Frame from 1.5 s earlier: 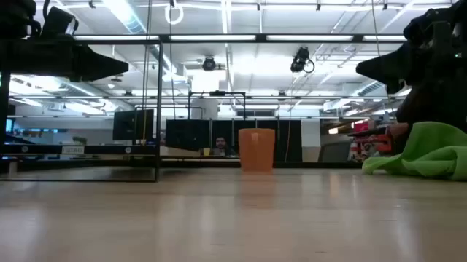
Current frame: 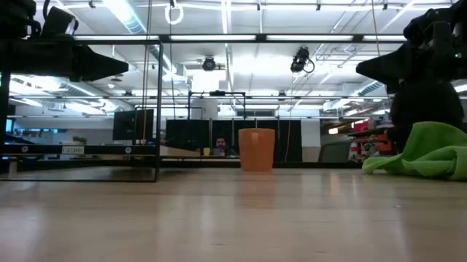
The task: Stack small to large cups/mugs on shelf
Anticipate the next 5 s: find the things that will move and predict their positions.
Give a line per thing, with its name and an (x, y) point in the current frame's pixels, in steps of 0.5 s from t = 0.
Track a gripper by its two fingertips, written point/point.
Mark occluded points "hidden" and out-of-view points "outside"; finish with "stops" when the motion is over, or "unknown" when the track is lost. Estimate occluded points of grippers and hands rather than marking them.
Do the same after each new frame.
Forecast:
robot's left gripper: (128, 69)/(128, 67) (128, 69)/(128, 67) (128, 69)/(128, 67) (128, 70)/(128, 66) (128, 72)/(128, 64) (125, 41)/(122, 27) (124, 37)/(122, 26) (120, 21)/(115, 8) outside outside outside

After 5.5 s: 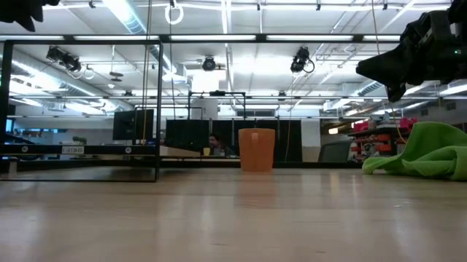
robot's left gripper: (34, 31)/(41, 22) (10, 14)/(18, 4) outside outside outside outside outside outside outside outside outside

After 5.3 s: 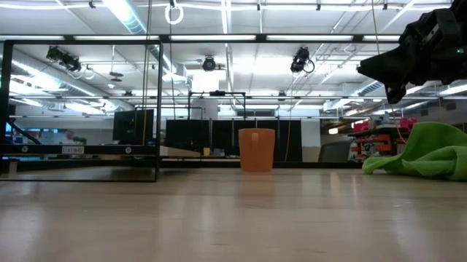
pink mug: hidden hidden hidden (179, 21) (165, 49) (150, 76) (163, 110) (170, 120) (164, 129) stops
robot's left gripper: outside outside outside (167, 14)/(167, 14) (161, 37)/(162, 37) (143, 69)/(143, 69) (154, 102)/(154, 102) (161, 108)/(161, 108) (153, 120)/(153, 120) stops

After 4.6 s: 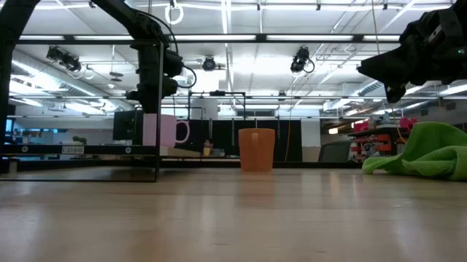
robot's left gripper: (152, 120)/(152, 120) (155, 120)/(155, 120) (154, 120)/(154, 120) (153, 120)/(154, 120) (149, 121)/(151, 120) (149, 121)/(151, 120) (150, 120)/(151, 120) (150, 121)/(151, 120) (150, 119)/(152, 118) (148, 93)/(151, 91) (110, 71)/(115, 71)

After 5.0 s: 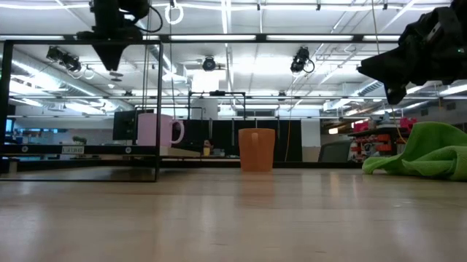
pink mug: (158, 131) (158, 131) (158, 131) (158, 131) (158, 131) (158, 131) (160, 131) (164, 131) (171, 131) (179, 131) (182, 131)
black metal shelf: (80, 113) (80, 113) (80, 113) (80, 113) (80, 113) (80, 113) (82, 113) (87, 113) (100, 112) (113, 112) (121, 112)
robot's left gripper: (110, 71)/(115, 71) (101, 89)/(102, 89) (104, 107)/(104, 107) (108, 119)/(109, 119) (99, 137)/(99, 137) (89, 149)/(89, 149) (91, 163)/(92, 163) (105, 160)/(106, 160) (116, 157)/(117, 157) (123, 155)/(124, 154) (129, 152)/(129, 152)
robot's right gripper: (361, 65)/(358, 71) (364, 64)/(360, 71) (364, 68)/(360, 75) (362, 77)/(359, 83) stops

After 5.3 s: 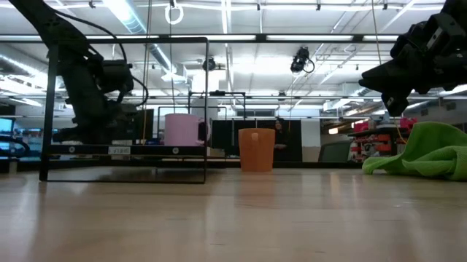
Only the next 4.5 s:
black metal shelf: (125, 112) (133, 112) (143, 113) stops
robot's left gripper: (107, 161)/(108, 160) (101, 161)/(102, 161) (123, 155)/(123, 155) (125, 155)/(125, 155) (133, 157)/(133, 157) (148, 147)/(148, 147) (141, 150)/(142, 150) (143, 160)/(144, 159) (144, 159)/(145, 159) (145, 143)/(145, 142)
robot's right gripper: (362, 78)/(359, 84) (362, 78)/(359, 84) (362, 78)/(359, 84) (362, 78)/(359, 84) (362, 78)/(359, 84) (362, 79)/(359, 86) (361, 88)/(359, 94) stops

